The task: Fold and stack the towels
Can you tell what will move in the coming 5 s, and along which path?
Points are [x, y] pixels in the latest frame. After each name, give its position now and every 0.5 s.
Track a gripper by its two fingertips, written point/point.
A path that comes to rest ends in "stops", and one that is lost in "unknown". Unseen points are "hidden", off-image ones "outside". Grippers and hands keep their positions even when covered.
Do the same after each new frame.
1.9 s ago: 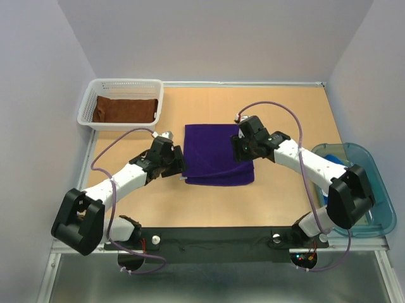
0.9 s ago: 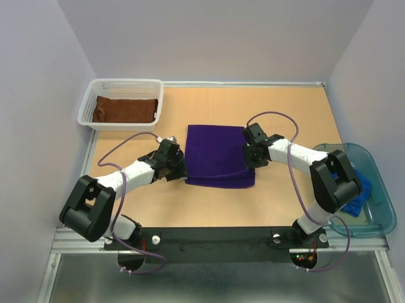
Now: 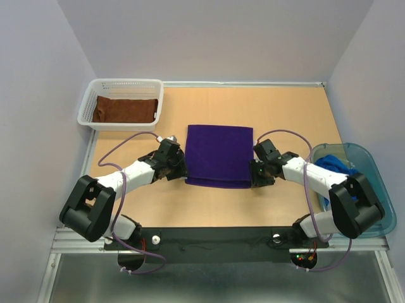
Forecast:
purple towel: [220, 156] [220, 156] [220, 156] [220, 156] [220, 156] [220, 156] [220, 156] [220, 157] [222, 161] [223, 163] [223, 166]
robot's left gripper: [181, 175]/[189, 173] [183, 175]/[188, 173] [185, 175]/[187, 174] [186, 175]/[186, 175] [186, 175]/[186, 175] [186, 175]/[186, 175] [186, 174]/[186, 174] [186, 154]/[186, 154] [187, 185]/[187, 185] [191, 166]/[191, 166] [190, 177]/[190, 177]
robot's right gripper: [251, 186]/[258, 185] [251, 172]/[257, 174] [250, 178]/[255, 181] [249, 176]/[253, 178] [250, 177]/[255, 180] [252, 177]/[254, 179] [253, 176]/[253, 176] [253, 153]/[253, 153] [256, 186]/[256, 186] [255, 163]/[255, 163] [260, 170]/[260, 170]

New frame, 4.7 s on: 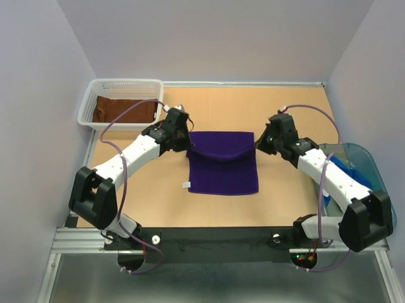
purple towel: [223, 163] [223, 167] [224, 168] [223, 170] [223, 171] [221, 173] [219, 176] [217, 179] stops
robot's left gripper: [191, 147]/[191, 147] [190, 193]/[190, 193] [190, 194]/[190, 194] [187, 193]/[187, 193] [183, 196]/[186, 196] [174, 184]/[191, 180] [190, 189]/[191, 189] [185, 203]/[187, 203] [170, 165]/[190, 162] [187, 139]/[193, 139] [185, 151]/[188, 151]
robot's right gripper: [255, 145]/[255, 145] [262, 188]/[262, 188] [262, 191]/[262, 191] [257, 191]/[257, 191] [252, 202]/[257, 204] [251, 175]/[257, 177] [249, 204]/[252, 205] [251, 202]/[255, 204] [250, 158]/[262, 160] [239, 136]/[243, 137] [242, 149]/[246, 151]

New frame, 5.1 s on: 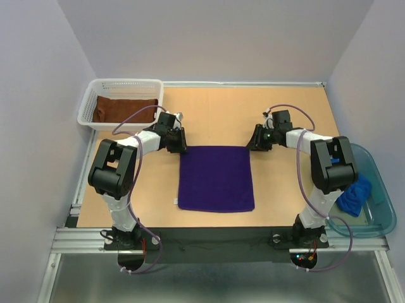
purple towel: [216, 179] [215, 179] [215, 179] [215, 179] [215, 179] [215, 179] [215, 179] [215, 179] [215, 174] [213, 148] [217, 138]
robot's left gripper: [184, 151]/[188, 151] [169, 143]/[186, 144] [171, 143]/[186, 148] [173, 143]/[187, 149] [174, 143]/[187, 149] [179, 145]/[189, 149] [183, 146]/[190, 149] [183, 148]/[185, 149] [183, 148]/[183, 148] [182, 118]/[182, 118] [179, 119]/[179, 119]
robot's right gripper: [245, 147]/[249, 149] [246, 139]/[251, 139] [242, 146]/[246, 145] [241, 147]/[244, 146] [243, 147]/[243, 147] [243, 148]/[243, 148] [244, 148]/[244, 148] [243, 148]/[243, 148] [246, 144]/[246, 144] [252, 121]/[252, 121] [263, 112]/[263, 112]

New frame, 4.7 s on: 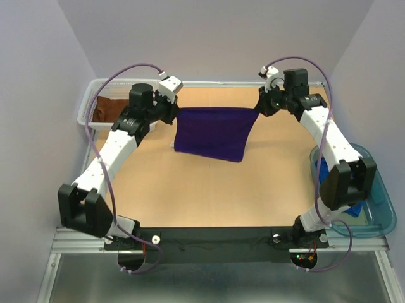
purple towel: [214, 133] [218, 142] [220, 147] [221, 152] [222, 157] [222, 160] [223, 163] [223, 164] stops
robot's left gripper: [180, 110]/[180, 110] [178, 124]/[178, 124] [182, 128]/[182, 128] [184, 123]/[184, 123] [184, 141]/[184, 141] [188, 161]/[188, 161] [187, 166]/[187, 166] [180, 176]/[195, 176] [190, 169]/[201, 167] [189, 185]/[194, 183] [190, 160]/[201, 156]
robot's right gripper: [256, 109]/[256, 109] [266, 121]/[266, 121] [260, 123]/[260, 123] [255, 124]/[255, 124] [257, 133]/[257, 133] [258, 142]/[258, 142] [258, 146]/[258, 146] [254, 159]/[261, 160] [247, 154]/[251, 155] [254, 170]/[257, 171] [243, 146]/[247, 147]

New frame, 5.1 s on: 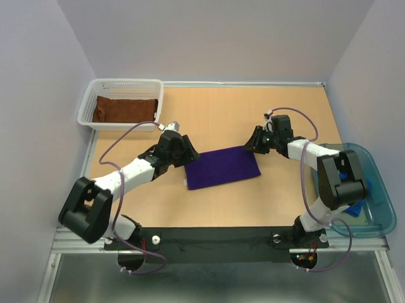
robot's left gripper: [189, 159]/[199, 155] [180, 161]/[191, 157] [187, 145]/[192, 144] [189, 156]/[192, 155] [159, 139]/[178, 132] [129, 154]/[148, 146] [128, 156]/[147, 148] [132, 156]/[151, 149] [159, 168]/[174, 159] [182, 171]/[195, 161] [192, 168]/[202, 157]
robot's right gripper: [242, 148]/[245, 149] [245, 146]/[249, 147] [245, 139]/[247, 139] [248, 144]/[249, 144] [218, 148]/[230, 143] [187, 185]/[197, 175] [186, 184]/[193, 176] [191, 178]/[192, 177] [196, 175]/[196, 175] [197, 173]/[197, 173] [196, 172]/[196, 172]

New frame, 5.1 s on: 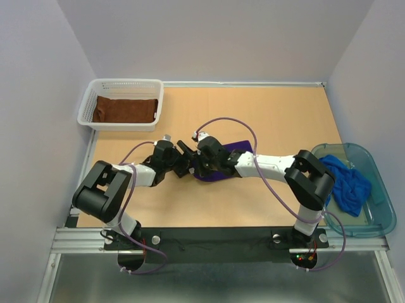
purple towel: [222, 162] [221, 161] [206, 144] [171, 115] [150, 104] [146, 103] [142, 105] [137, 107] [134, 108] stops
robot's left gripper: [193, 168]/[202, 157] [197, 166]/[197, 166] [189, 136]/[189, 136] [155, 101]/[155, 101] [130, 93]/[130, 93] [121, 95]/[122, 95] [118, 96]/[118, 96] [116, 99]/[117, 99] [113, 100]/[113, 100] [110, 101]/[110, 101] [107, 101]/[107, 101]
robot's right gripper: [196, 171]/[196, 171] [193, 174]/[198, 171] [201, 171]/[218, 162] [218, 186]/[235, 177] [218, 193]/[235, 184] [214, 191]/[231, 182] [213, 190]/[230, 181] [212, 190]/[229, 180] [214, 192]/[230, 181] stops

